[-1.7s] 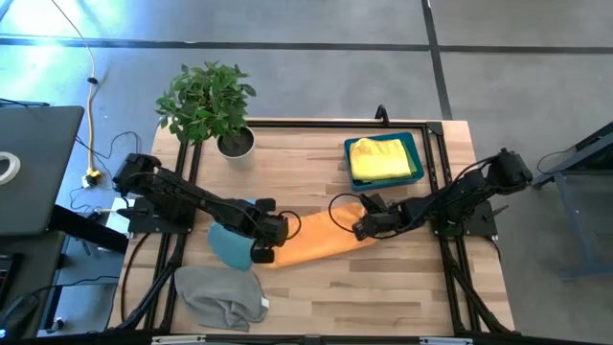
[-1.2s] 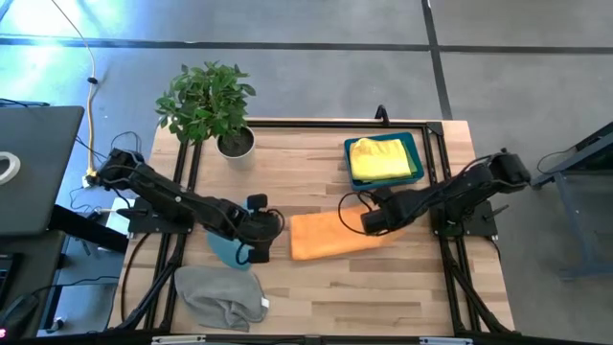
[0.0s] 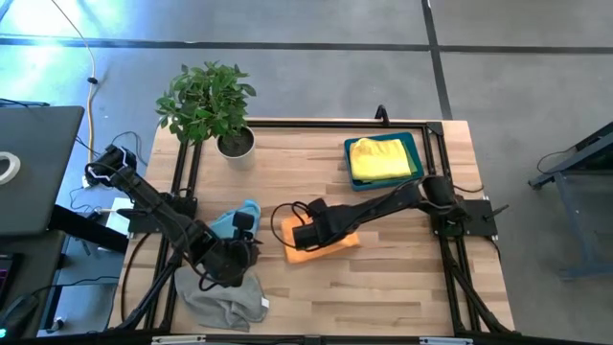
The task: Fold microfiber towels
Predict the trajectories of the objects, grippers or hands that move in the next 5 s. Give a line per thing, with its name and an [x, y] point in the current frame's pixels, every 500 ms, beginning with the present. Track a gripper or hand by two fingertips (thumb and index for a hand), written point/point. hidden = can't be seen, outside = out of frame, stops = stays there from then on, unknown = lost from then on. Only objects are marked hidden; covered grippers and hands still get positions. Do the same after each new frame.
orange microfiber towel: [319, 237] [314, 235] [313, 235] [312, 235] [312, 235] [312, 235] [310, 236] [309, 237] [307, 241] [303, 248] [303, 253]
robot's right gripper: [323, 224]/[323, 224] [305, 229]/[305, 229] [299, 229]/[301, 227] [295, 249]/[298, 241] [298, 262]/[299, 252] [299, 256]/[300, 254] [299, 258]/[299, 258] [300, 263]/[300, 258] [294, 263]/[294, 263] [290, 275]/[290, 273] [298, 281]/[297, 271]

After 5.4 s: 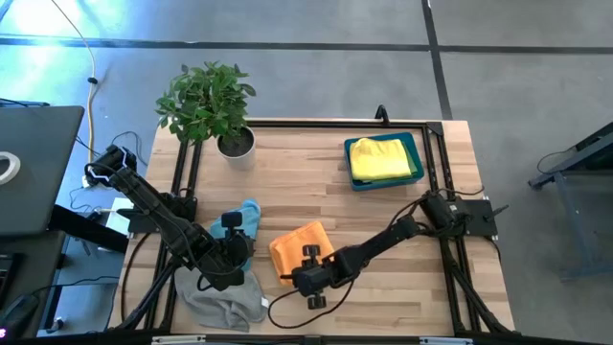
orange microfiber towel: [303, 253] [303, 251] [310, 235] [333, 210] [364, 184] [380, 162] [390, 149] [390, 159] [357, 179] [349, 174] [346, 170]
robot's left gripper: [255, 241]/[255, 249] [255, 241]/[255, 249] [255, 241]/[255, 250] [254, 242]/[255, 250] [254, 242]/[255, 250] [255, 241]/[255, 249] [259, 229]/[260, 237] [275, 207]/[278, 215] [313, 193]/[314, 203] [333, 164]/[337, 183] [345, 154]/[350, 172]
robot's right gripper: [300, 284]/[300, 274] [298, 271]/[298, 269] [306, 254]/[306, 254] [334, 202]/[334, 202] [370, 159]/[370, 159] [385, 135]/[385, 135] [394, 127]/[394, 127] [394, 139]/[394, 139] [360, 165]/[360, 165] [349, 160]/[349, 160] [347, 158]/[347, 158]

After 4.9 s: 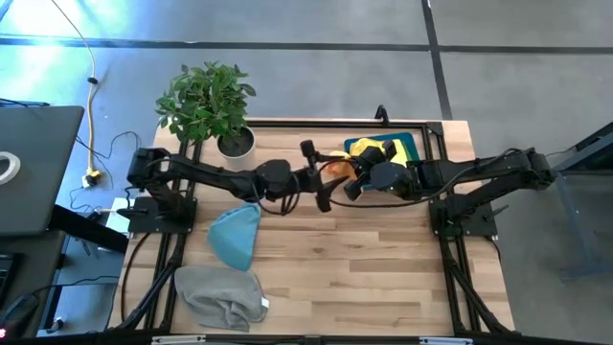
orange microfiber towel: [346, 171] [345, 169] [343, 170] [343, 169] [347, 165] [343, 157] [340, 150] [339, 149] stops
robot's left gripper: [345, 157]/[349, 174] [332, 145]/[339, 160] [335, 150]/[341, 165] [337, 162]/[337, 163] [343, 156]/[343, 157] [339, 139]/[339, 139] [334, 130]/[334, 130] [336, 132]/[336, 132] [338, 125]/[338, 125] [339, 117]/[339, 117] [339, 118]/[339, 118]
robot's right gripper: [347, 158]/[347, 158] [347, 158]/[347, 158] [344, 164]/[344, 164] [347, 166]/[347, 166] [368, 172]/[373, 164] [361, 184]/[365, 176] [351, 176]/[357, 166] [344, 169]/[350, 158] [333, 175]/[337, 164] [333, 170]/[338, 158] [335, 165]/[341, 155]

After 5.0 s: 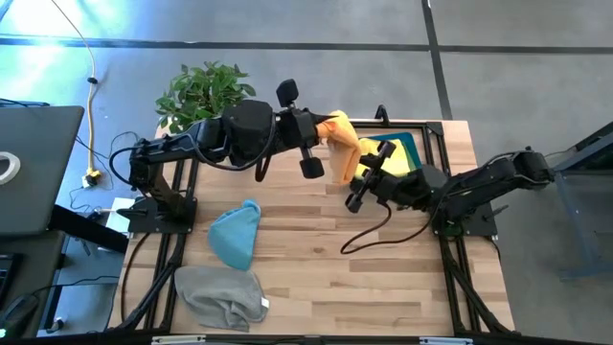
orange microfiber towel: [340, 145] [334, 140] [330, 144] [329, 160] [333, 170] [361, 159] [377, 155] [386, 155] [395, 153] [393, 148] [386, 153]
human hand: outside outside outside outside outside [329, 343]/[337, 340] [335, 341]/[346, 333] [346, 336]/[358, 324] [354, 329]/[367, 317] [348, 323]/[361, 310] [336, 323]/[349, 309]
robot's left gripper: [339, 118]/[339, 118] [335, 114]/[335, 114] [324, 121]/[324, 121] [323, 139]/[323, 139] [326, 147]/[326, 147] [363, 140]/[363, 140] [382, 138]/[382, 138] [394, 136]/[394, 136] [398, 139]/[398, 139] [393, 136]/[393, 137] [377, 143]/[377, 143]
robot's right gripper: [335, 165]/[341, 155] [340, 158]/[340, 157] [347, 164]/[354, 157] [362, 194]/[366, 187] [380, 202]/[383, 196] [408, 238]/[411, 232] [414, 242]/[418, 236] [413, 241]/[416, 234] [409, 240]/[413, 234] [401, 240]/[404, 233] [399, 238]/[402, 231]

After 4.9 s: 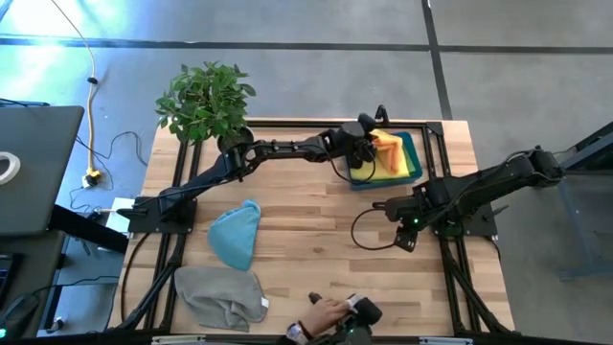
orange microfiber towel: [387, 151] [382, 159] [377, 163] [370, 165] [361, 169] [352, 173] [344, 178] stops
teal plastic basket: [382, 161] [374, 165] [369, 168] [366, 170] [361, 172] [357, 175] [352, 177] stops
yellow microfiber towel: [378, 159] [371, 164] [366, 167] [364, 168] [358, 171] [354, 173] [350, 176] stops
human hand: [336, 321]/[350, 307] [335, 332]/[348, 318] [329, 341]/[342, 329] [322, 343]/[334, 335] outside outside outside outside outside outside outside
robot's left gripper: [377, 139]/[376, 139] [376, 153]/[376, 153] [358, 164]/[358, 164] [350, 168]/[348, 171] [343, 179]/[338, 186] [326, 187]/[320, 195] [300, 209]/[294, 218] [296, 209]/[290, 220] [292, 194]/[289, 207] [271, 204]/[270, 217] [270, 204]/[270, 217]
robot's right gripper: [400, 239]/[402, 232] [399, 237]/[402, 231] [398, 237]/[400, 230] [397, 237]/[399, 230] [392, 228]/[394, 221] [377, 187]/[382, 181] [355, 175]/[361, 170] [335, 197]/[339, 191] [348, 177]/[351, 168] [360, 180]/[363, 172] [372, 180]/[376, 172]

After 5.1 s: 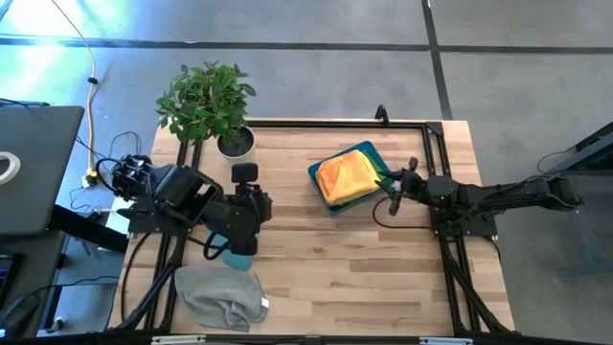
blue microfiber towel: [235, 236] [235, 236] [235, 236] [235, 236] [234, 234] [260, 237] [284, 236] [304, 241] [313, 245] stops
robot's left gripper: [271, 202]/[271, 214] [279, 207]/[279, 219] [281, 232]/[278, 242] [251, 228]/[252, 237] [237, 227]/[240, 236] [265, 228]/[266, 236] [290, 228]/[291, 236] [312, 232]/[312, 240] [336, 234]/[335, 243] [334, 238]/[333, 248] [305, 241]/[306, 250]
robot's right gripper: [374, 180]/[377, 173] [375, 182]/[378, 175] [375, 184]/[378, 178] [375, 187]/[378, 181] [377, 191]/[381, 184] [379, 192]/[382, 185] [379, 192]/[382, 185] [379, 192]/[382, 186] [379, 192]/[382, 186] [379, 192]/[382, 185] [373, 187]/[377, 181]

